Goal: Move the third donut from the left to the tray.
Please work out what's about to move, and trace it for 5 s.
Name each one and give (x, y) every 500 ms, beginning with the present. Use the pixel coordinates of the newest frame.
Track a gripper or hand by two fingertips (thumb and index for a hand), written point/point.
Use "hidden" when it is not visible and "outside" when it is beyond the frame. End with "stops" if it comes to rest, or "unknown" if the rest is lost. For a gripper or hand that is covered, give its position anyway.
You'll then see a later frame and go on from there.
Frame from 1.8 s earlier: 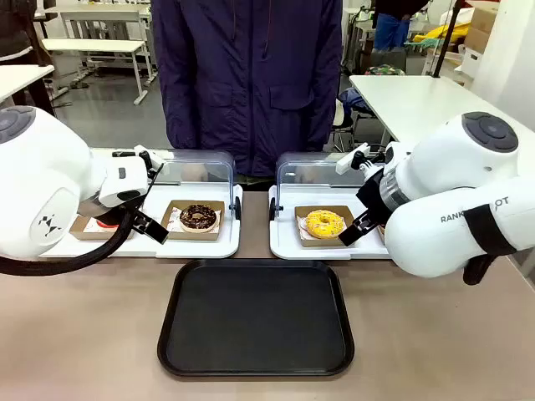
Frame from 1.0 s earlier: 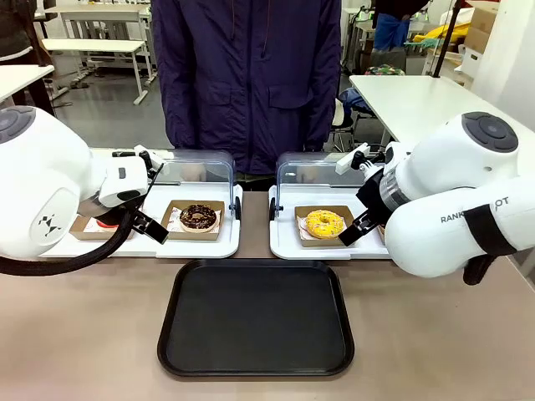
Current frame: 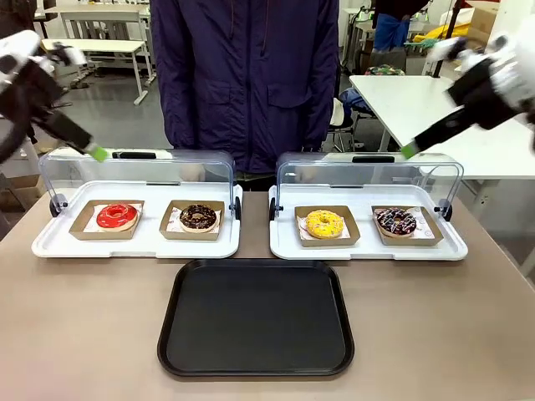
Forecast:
robot's left gripper: (106, 164)/(91, 155) (15, 171)/(23, 159) outside outside outside/(2, 168) stops
robot's right gripper: (432, 142)/(408, 152) (511, 134)/(504, 144) outside outside stops

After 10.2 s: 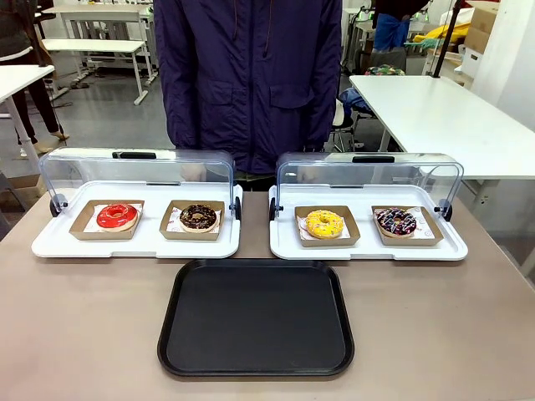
hand on the left: (204, 180)/(196, 188) (204, 180)/(196, 188) (205, 180)/(196, 188) (205, 180)/(196, 188) (205, 180)/(196, 188) (203, 180)/(195, 188) (198, 180)/(190, 187) (178, 180)/(169, 187) (171, 180)/(162, 187) (188, 180)/(179, 187) (198, 180)/(190, 187)
hand on the right: (298, 181)/(304, 189) (298, 181)/(304, 189) (298, 181)/(304, 189) (298, 181)/(304, 189) (312, 134)/(308, 150) (319, 118)/(320, 144) (314, 138)/(319, 157) (312, 141)/(318, 160) stops
robot's right gripper: outside outside outside outside outside outside outside outside outside outside (462, 131)/(459, 147)

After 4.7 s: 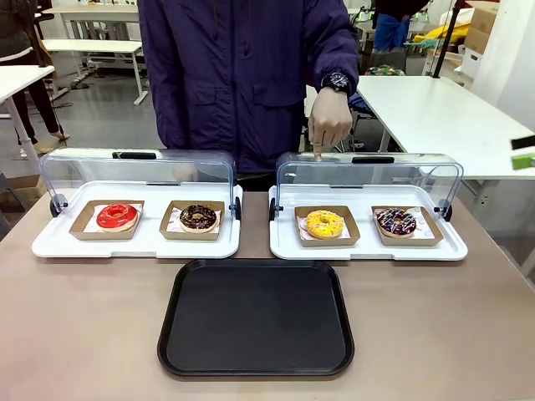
robot's right gripper: (512, 143)/(513, 159) (432, 144)/(430, 162) (379, 189)/(381, 213) (381, 189)/(383, 213) (368, 198)/(372, 225) (362, 213)/(366, 242) (355, 219)/(360, 248) (349, 218)/(355, 247) (346, 219)/(351, 247) (349, 222)/(354, 249) (348, 230)/(352, 252)

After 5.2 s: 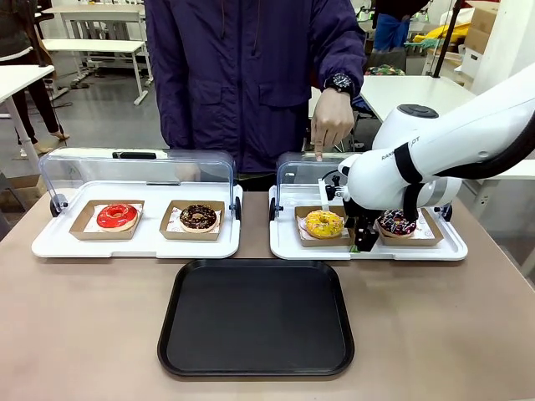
yellow sprinkled donut in cardboard box: (327, 226) (329, 226) (329, 223) (327, 220) (326, 215) (319, 214) (305, 225) (292, 237) (284, 249) (273, 267) (262, 284)
hand on the right: (313, 142)/(318, 160) (313, 142)/(319, 160) (313, 142)/(319, 160) (304, 163)/(310, 176) (297, 177)/(303, 186) (294, 178)/(300, 186) stops
robot's right gripper: (349, 232)/(352, 251) (349, 238)/(351, 250) (350, 244)/(350, 244) (350, 243)/(350, 244) (347, 232)/(347, 232) (348, 229)/(348, 229) (335, 241)/(335, 242) (319, 265)/(319, 266) (319, 268)/(319, 269) (297, 293)/(297, 294) (291, 311)/(291, 312)

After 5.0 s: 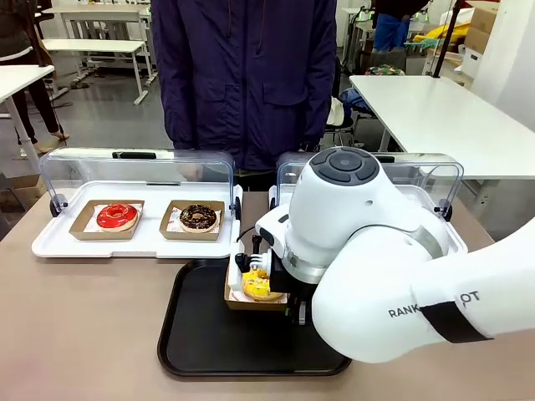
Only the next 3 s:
yellow sprinkled donut in cardboard box: (262, 284) (262, 291) (262, 296) stops
robot's right gripper: (291, 311)/(291, 312) (289, 323)/(289, 324) (289, 328)/(289, 329) (288, 320)/(288, 333) (287, 304)/(287, 339) (296, 280)/(294, 328) (303, 274)/(302, 323)

